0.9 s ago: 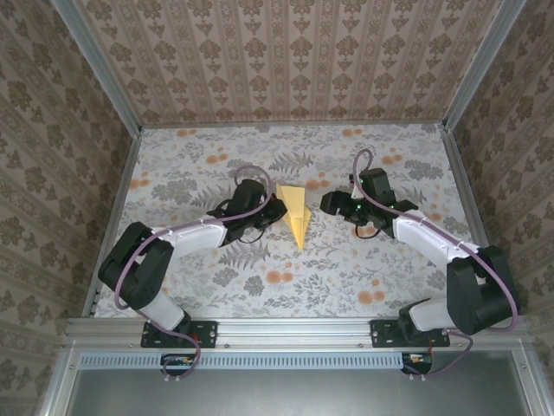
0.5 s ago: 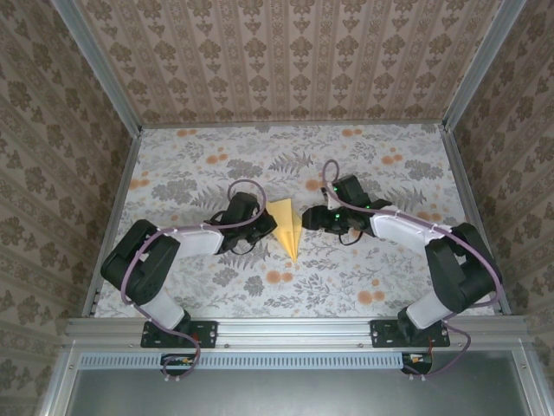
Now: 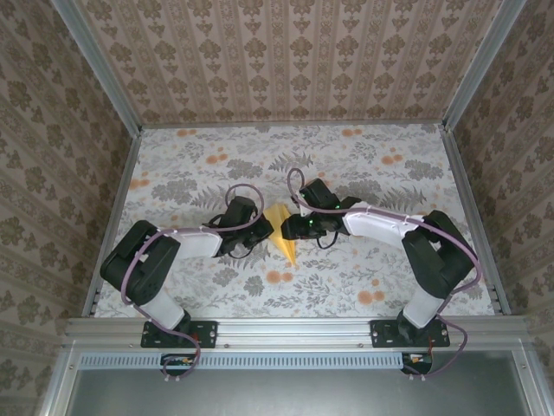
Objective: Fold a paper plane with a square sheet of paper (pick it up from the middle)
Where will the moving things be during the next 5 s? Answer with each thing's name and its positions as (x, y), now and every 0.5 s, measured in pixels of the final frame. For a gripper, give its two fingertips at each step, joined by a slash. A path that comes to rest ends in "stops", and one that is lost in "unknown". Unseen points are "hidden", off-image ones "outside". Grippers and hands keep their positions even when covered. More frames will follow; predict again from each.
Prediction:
yellow paper plane: (280, 229) (280, 230) (279, 230) (279, 230) (283, 229) (293, 226) (303, 220) (304, 207) (301, 187) stops
robot's left gripper: (270, 229)/(270, 229) (270, 230)/(270, 230) (270, 230)/(270, 230) (270, 229)/(270, 229) (269, 230)/(271, 229) (237, 230)/(256, 217) (224, 238)/(250, 224) (223, 236)/(248, 223) (217, 229)/(244, 217) (182, 211)/(211, 200) (141, 215)/(171, 201)
robot's right gripper: (284, 234)/(296, 233) (283, 238)/(293, 237) (285, 241)/(295, 240) (276, 243)/(289, 241) (285, 242)/(288, 242) (308, 231)/(310, 231) (310, 232)/(314, 231) (312, 224)/(313, 224) (305, 197)/(308, 197) (301, 196)/(312, 196) (350, 161)/(383, 166)

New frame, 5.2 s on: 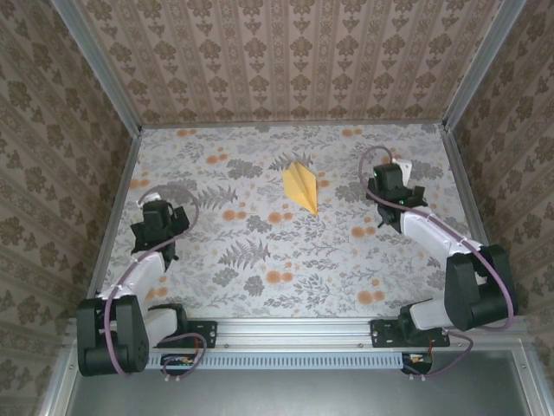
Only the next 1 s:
robot's left gripper: (144, 224)/(174, 213) (157, 206)/(188, 202) (165, 203)/(194, 201)

